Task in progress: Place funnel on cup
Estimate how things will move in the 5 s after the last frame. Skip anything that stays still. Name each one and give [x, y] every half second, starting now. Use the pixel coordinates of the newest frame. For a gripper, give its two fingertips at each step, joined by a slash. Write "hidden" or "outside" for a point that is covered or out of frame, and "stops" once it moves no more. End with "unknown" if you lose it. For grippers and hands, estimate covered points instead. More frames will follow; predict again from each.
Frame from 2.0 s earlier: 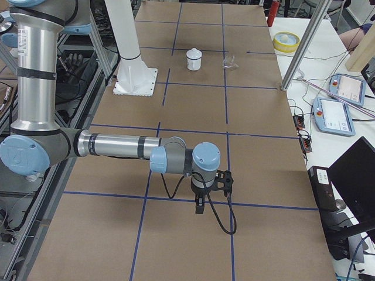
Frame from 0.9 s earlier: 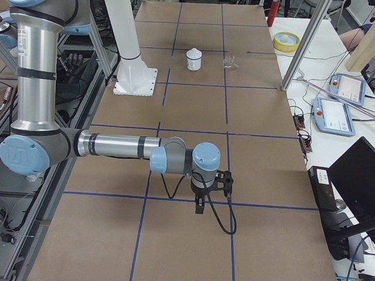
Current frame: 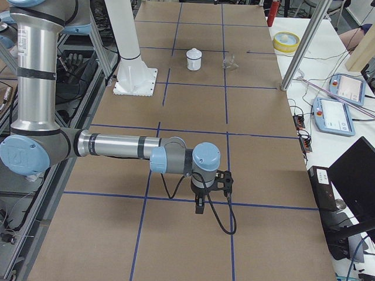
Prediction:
white lid with knob: [194, 53] [194, 53] [194, 53] [194, 53] [194, 53] [194, 53] [194, 54] [193, 54] [197, 45] [195, 40] [190, 42]
robot's left gripper: [213, 3]/[214, 7] [209, 24]/[213, 28] [197, 40]/[201, 46] [194, 45]/[198, 52] [194, 47]/[198, 53] [194, 49]/[197, 54] [192, 50]/[195, 55] [192, 52]/[194, 55] [195, 45]/[197, 48] [194, 35]/[196, 37] [188, 39]/[189, 41]

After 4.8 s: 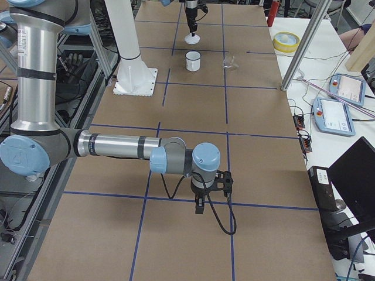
white lid with knob: [192, 39] [188, 45] [184, 51] stops
robot's left gripper: [190, 36]/[192, 38] [185, 45]/[186, 47] [182, 51]/[184, 53] [182, 50]/[184, 53] [187, 41]/[191, 46] [199, 44]/[207, 47] [214, 51]/[225, 49] [224, 56]/[235, 51] [226, 59]/[237, 53] [229, 59]/[238, 54] [231, 60]/[237, 56]

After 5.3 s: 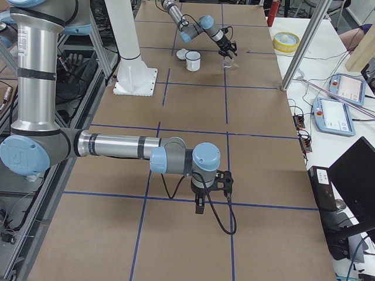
clear glass funnel: [230, 63] [229, 60] [228, 55] [222, 48] [210, 47] [198, 45] [195, 47] [193, 50] [192, 52] stops
robot's left gripper: [231, 60]/[235, 57] [232, 59]/[234, 59] [234, 54]/[235, 53] [227, 45]/[227, 45] [210, 45]/[210, 45] [204, 46]/[204, 47] [199, 50]/[200, 50] [196, 54]/[196, 54] [195, 56]/[195, 57] stops

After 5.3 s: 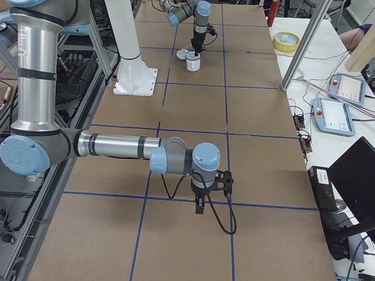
robot's left gripper: [195, 57]/[195, 58] [195, 58]/[196, 59] [196, 59]/[196, 60] [196, 60]/[196, 60] [195, 60]/[196, 61] [194, 55]/[199, 61] [206, 39]/[211, 46] [220, 16]/[221, 23] outside/[217, 0] outside outside

